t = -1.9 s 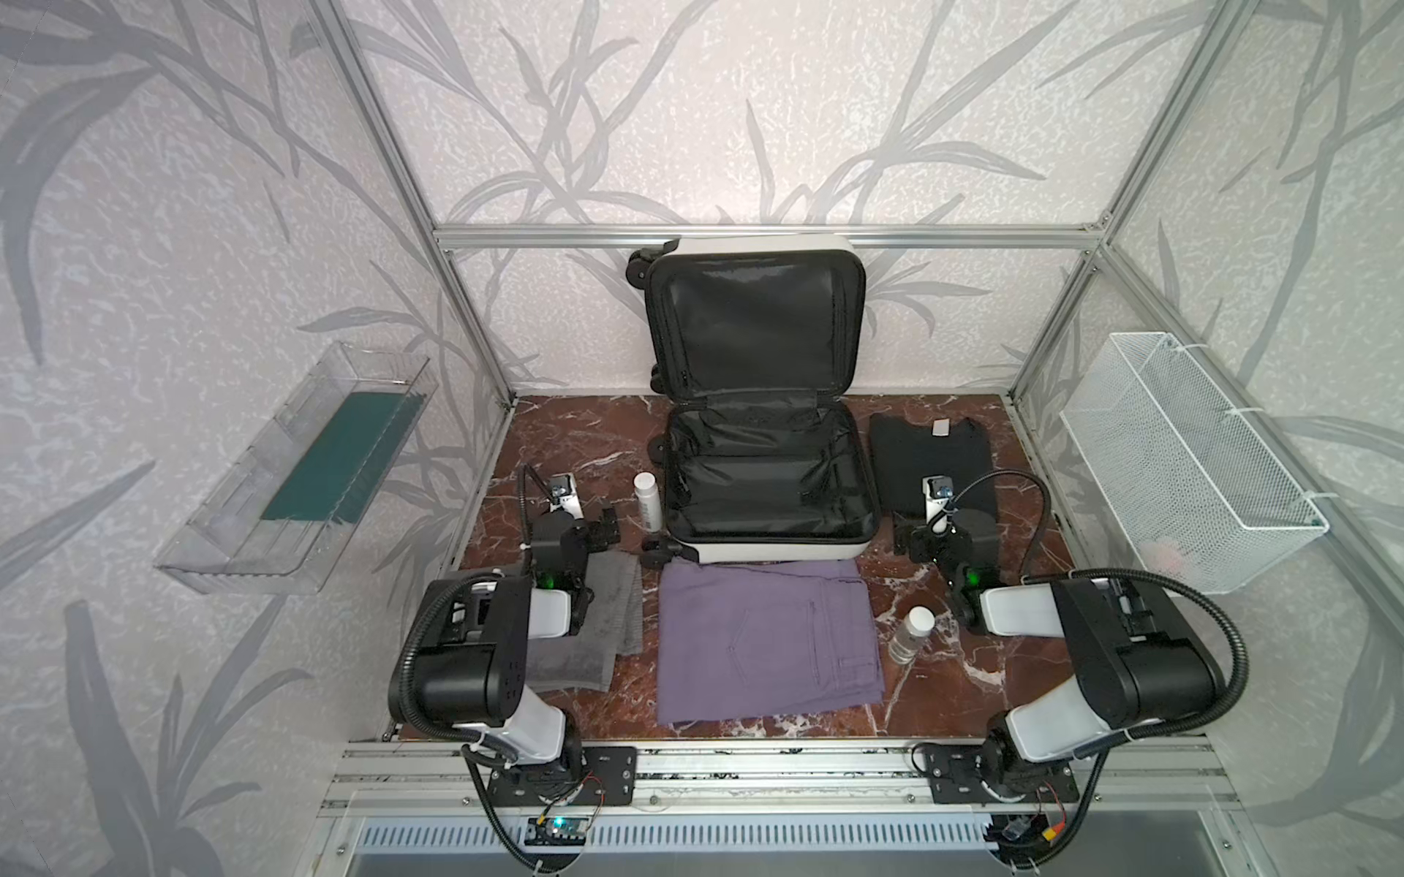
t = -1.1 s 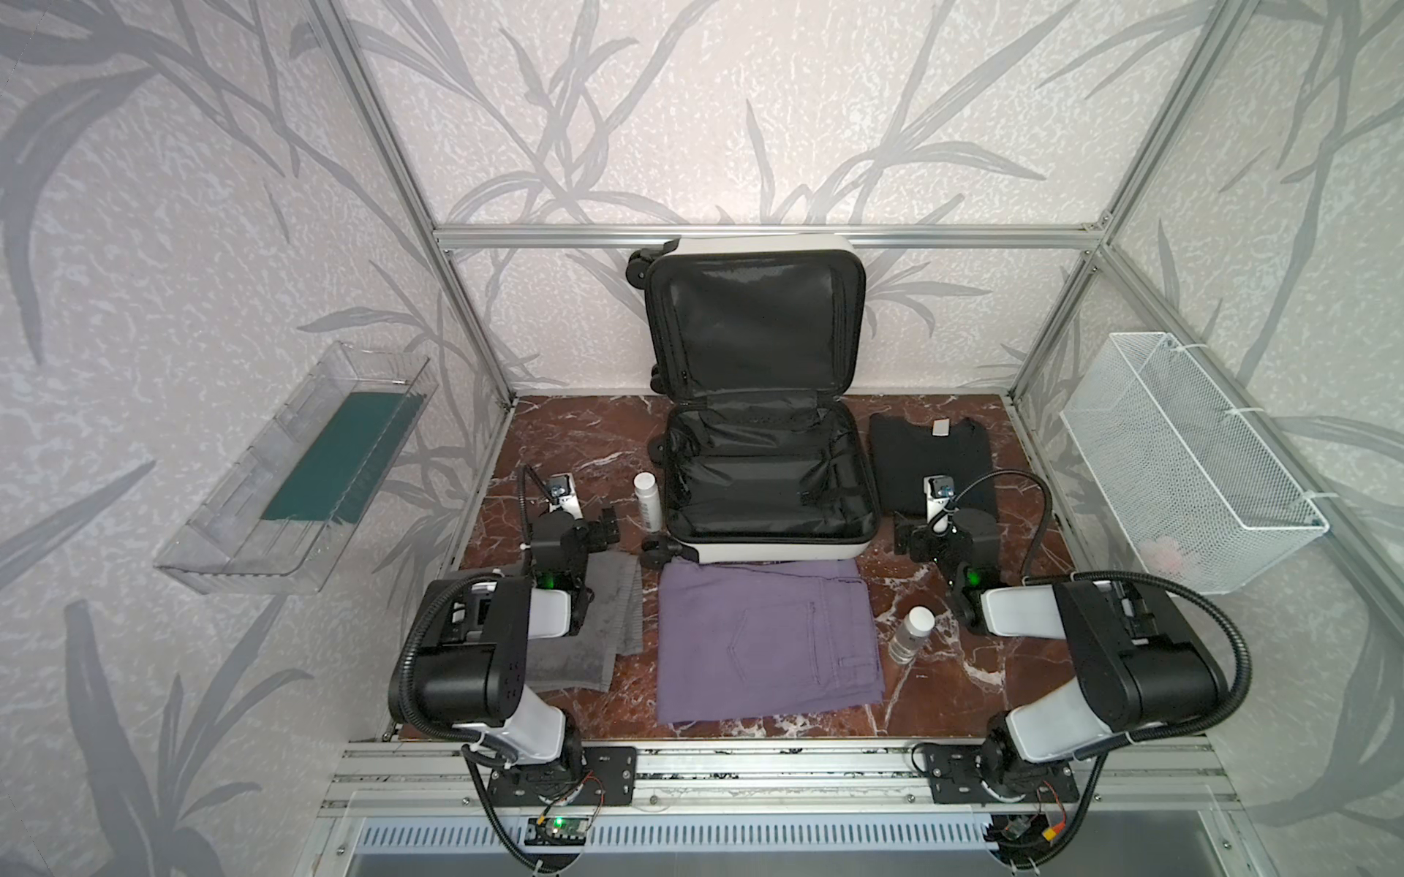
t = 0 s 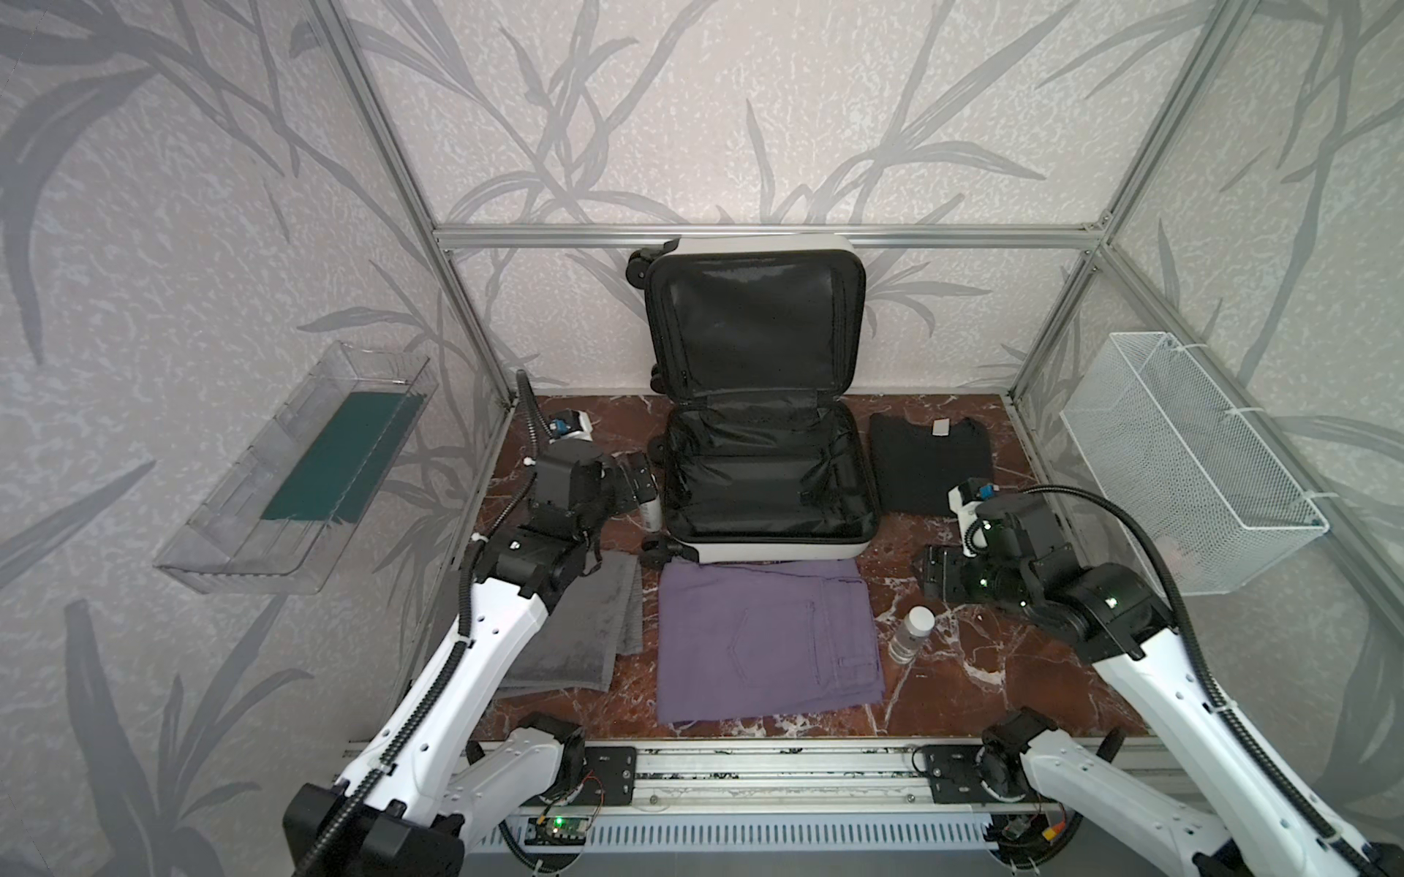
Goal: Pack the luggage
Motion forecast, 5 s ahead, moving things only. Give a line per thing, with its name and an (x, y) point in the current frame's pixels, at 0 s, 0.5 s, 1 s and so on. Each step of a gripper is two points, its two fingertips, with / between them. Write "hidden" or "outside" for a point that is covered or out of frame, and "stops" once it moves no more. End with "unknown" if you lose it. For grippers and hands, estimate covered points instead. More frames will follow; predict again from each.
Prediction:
clear bottle with white cap: (910, 636) (910, 636) (910, 636) (910, 636) (899, 613) (845, 499) (794, 452) (770, 442) (765, 448) (761, 463) (756, 477)
robot's left gripper: (588, 474)/(644, 458) (666, 508)/(722, 506) (695, 513)/(751, 516) (705, 517)/(761, 522) (712, 518)/(767, 521) (736, 489)/(783, 472) (727, 466)/(748, 427) (741, 457)/(754, 417) (742, 455)/(748, 431) (741, 466)/(750, 444) (740, 476)/(751, 453)
robot's right gripper: (911, 562)/(954, 563) (912, 618)/(959, 618) (904, 627)/(940, 627) (902, 626)/(926, 627) (908, 612)/(930, 612) (855, 483)/(876, 483) (798, 434)/(811, 443) (778, 425)/(787, 437) (772, 439)/(779, 452) (770, 471)/(776, 485) (763, 455)/(777, 484)

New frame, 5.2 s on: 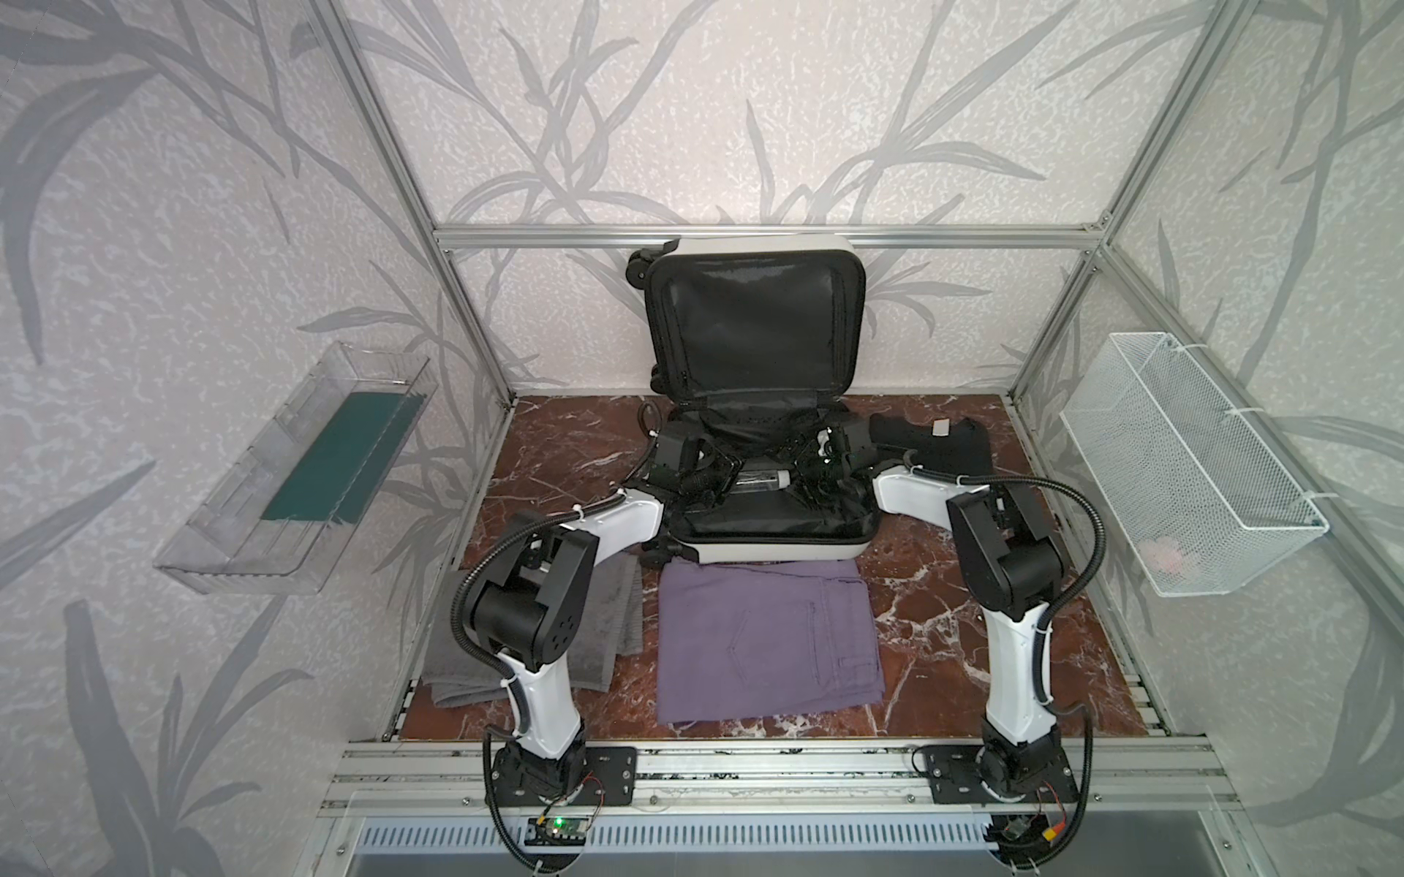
robot's left gripper: (739, 473)/(752, 450) (712, 427)/(731, 404) (586, 453)/(608, 421) (552, 501)/(570, 462) (551, 508)/(570, 468) (552, 508)/(570, 468) (554, 509)/(572, 470) (555, 509)/(573, 469) (556, 509)/(574, 470) (557, 509)/(575, 470) (577, 499)/(592, 460)
robot's right gripper: (767, 451)/(786, 484) (767, 435)/(795, 457) (649, 451)/(686, 441) (622, 503)/(652, 477) (618, 496)/(647, 470) (617, 492)/(643, 470) (618, 493)/(645, 470) (619, 492)/(650, 464) (625, 498)/(651, 475) (631, 493)/(644, 482) (633, 484)/(646, 473)

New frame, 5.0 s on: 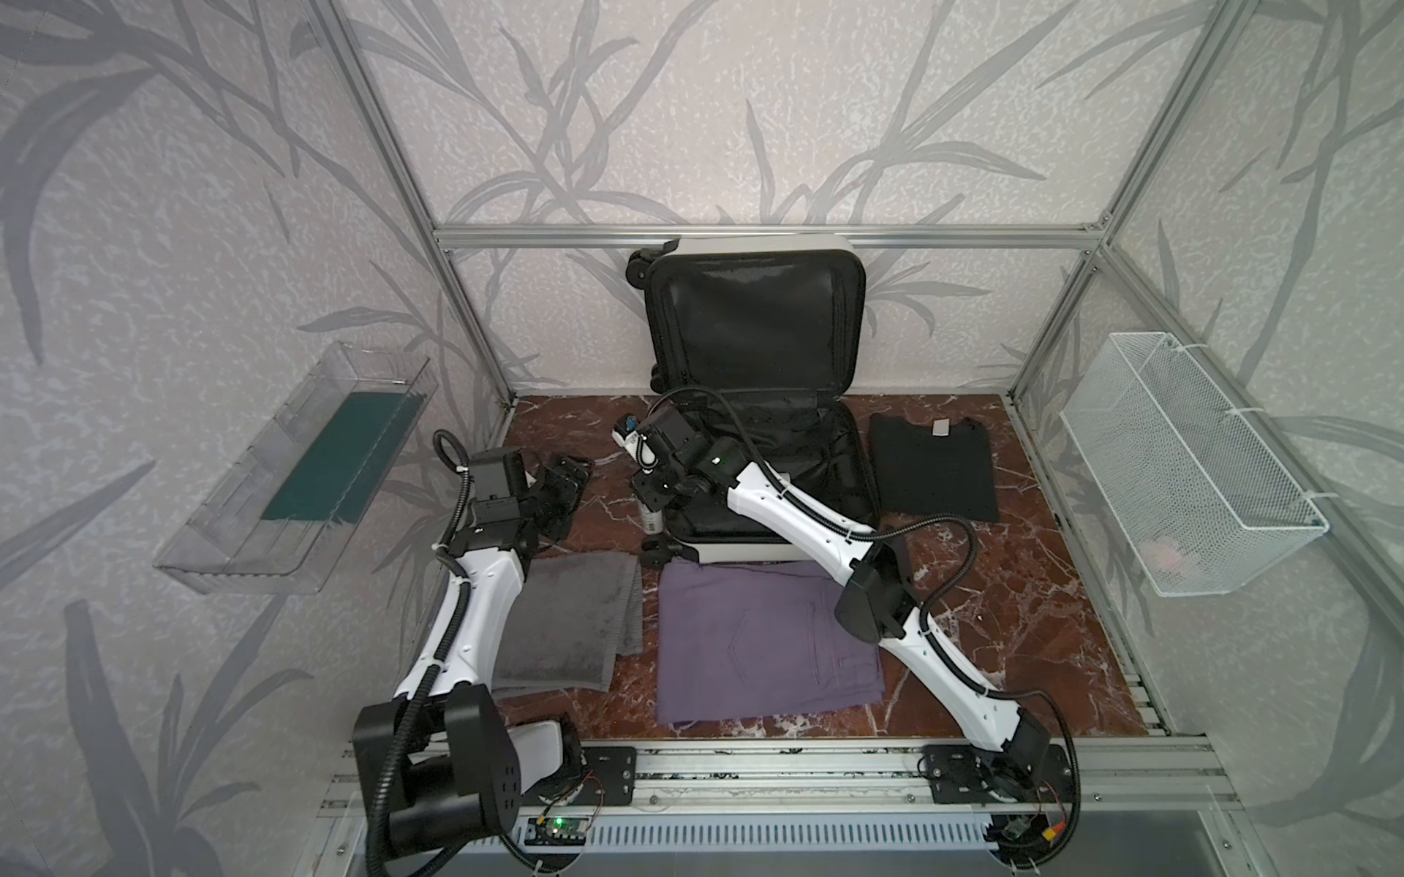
white bottle: (649, 502) (665, 434) (717, 421) (733, 408) (746, 414) (752, 424) (752, 433) (751, 440) stops
robot's left gripper: (577, 499)/(592, 460) (611, 469)/(616, 428) (662, 441)/(660, 401) (698, 445)/(700, 405) (720, 427)/(721, 392) (730, 432)/(731, 409) (730, 438)/(735, 419) (738, 441)/(745, 420) (740, 446)/(754, 415) (748, 428)/(765, 398) (726, 430)/(753, 403)
robot's right gripper: (633, 484)/(646, 473) (660, 401)/(677, 395) (733, 387)/(747, 392) (759, 377)/(769, 386) (769, 390)/(777, 400) (774, 399)/(779, 411) (776, 414)/(780, 426) (774, 431)/(783, 451) (774, 430)/(786, 455) (771, 436)/(789, 459) (790, 426)/(813, 443)

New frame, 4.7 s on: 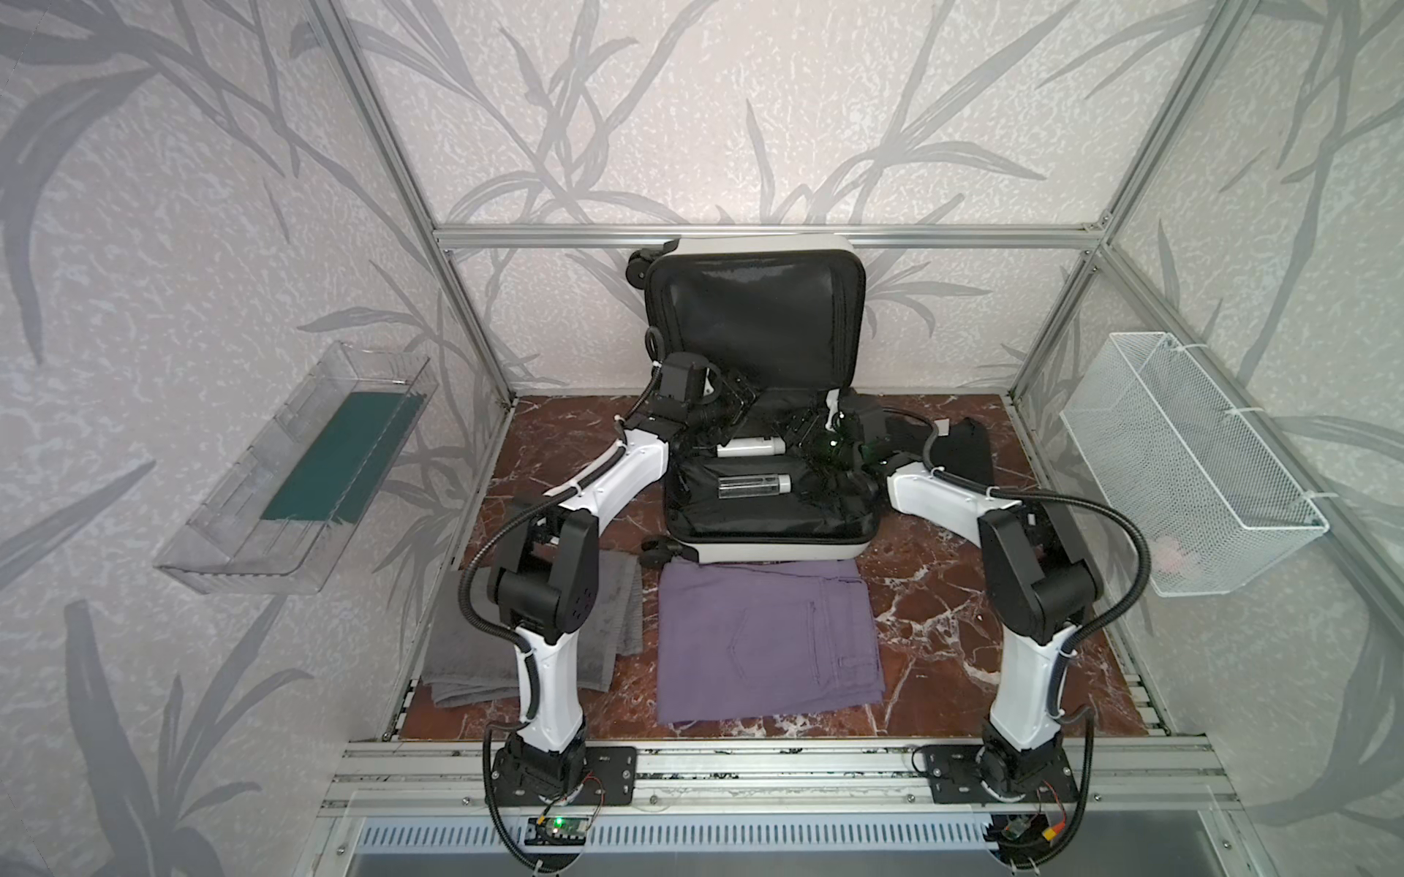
robot's left gripper: (746, 415)/(766, 385) (703, 464)/(736, 441) (646, 566)/(686, 546) (633, 632)/(666, 611) (649, 634)/(678, 616) (660, 634)/(689, 618) (669, 629)/(697, 614) (663, 613)/(690, 599) (659, 647)/(688, 632) (690, 636)/(715, 623) (679, 646)/(705, 633)
robot's right gripper: (773, 422)/(793, 443) (810, 453)/(837, 466) (861, 567)/(895, 574) (866, 616)/(902, 624) (858, 628)/(892, 636) (848, 628)/(877, 634) (854, 635)/(858, 636) (861, 642)/(865, 642) stops

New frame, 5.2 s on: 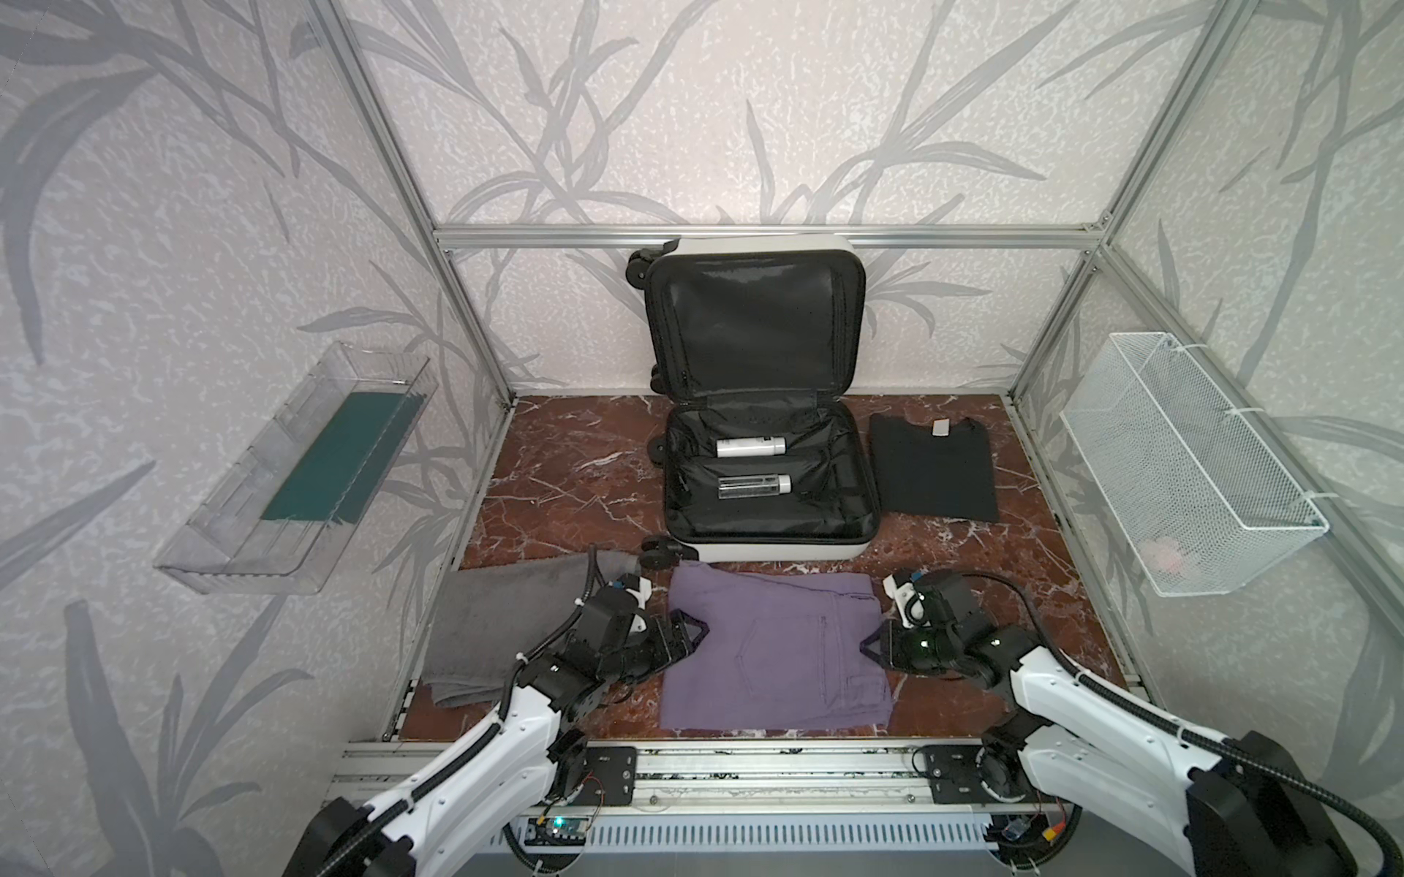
folded purple pants: (774, 649) (774, 649) (774, 649) (774, 649) (774, 649) (774, 649) (774, 641) (772, 600) (772, 518) (767, 467) (763, 476)
robot's left gripper: (674, 649)/(706, 629) (644, 576)/(671, 554) (661, 512)/(661, 512) (654, 600)/(678, 581) (655, 641)/(678, 618) (671, 638)/(692, 617) (695, 632)/(695, 632) (696, 573)/(696, 573) (715, 481)/(715, 481) (703, 434)/(704, 434) (707, 445)/(707, 445)
robot's right gripper: (862, 649)/(866, 650) (863, 648)/(867, 649) (863, 648)/(867, 649) (863, 649)/(868, 649) (863, 649)/(867, 650) (863, 647)/(867, 648) (865, 645)/(869, 645) (865, 608)/(869, 609) (850, 517)/(854, 517) (831, 442)/(835, 444) (822, 457)/(826, 459)

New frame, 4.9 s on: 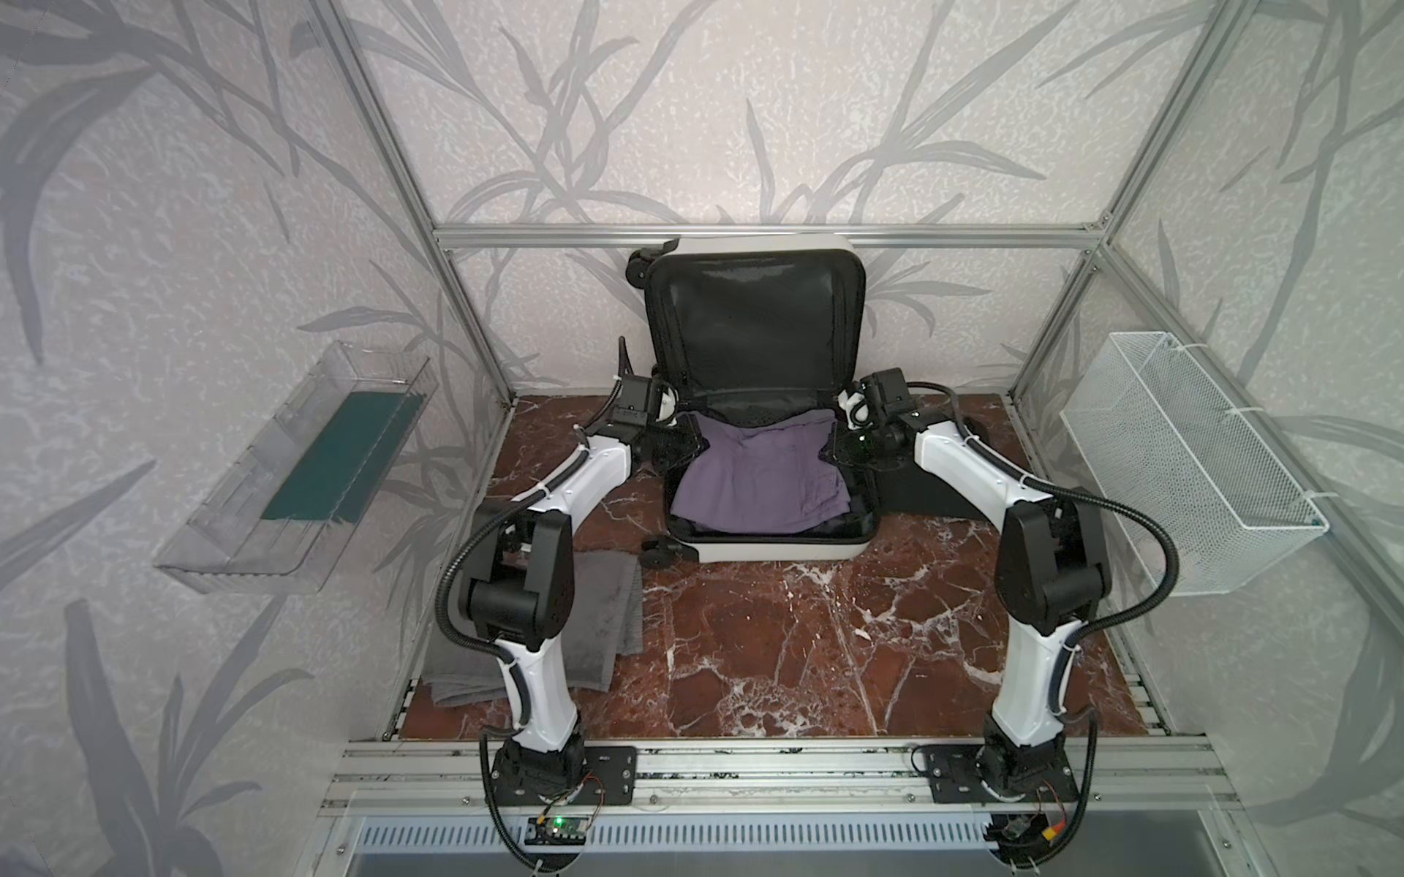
folded black shirt: (932, 467) (932, 467) (932, 467) (932, 467) (932, 467) (932, 467) (932, 467) (932, 467) (970, 520) (964, 580) (959, 618)
robot's left gripper: (707, 443)/(707, 443) (693, 442)/(717, 431) (686, 415)/(730, 401) (701, 459)/(745, 447) (702, 426)/(746, 414) (729, 465)/(773, 455) (740, 477)/(780, 464) (751, 479)/(789, 465) (767, 490)/(808, 479) (757, 512)/(799, 503) (740, 535)/(783, 526)
robot's right gripper: (821, 453)/(825, 454) (815, 454)/(838, 460) (821, 429)/(848, 432) (802, 478)/(828, 481) (810, 463)/(838, 465) (902, 449)/(933, 459) (891, 445)/(920, 453) (894, 472)/(922, 480) (924, 524)/(953, 536) (930, 587)/(961, 601) (919, 609)/(950, 624)

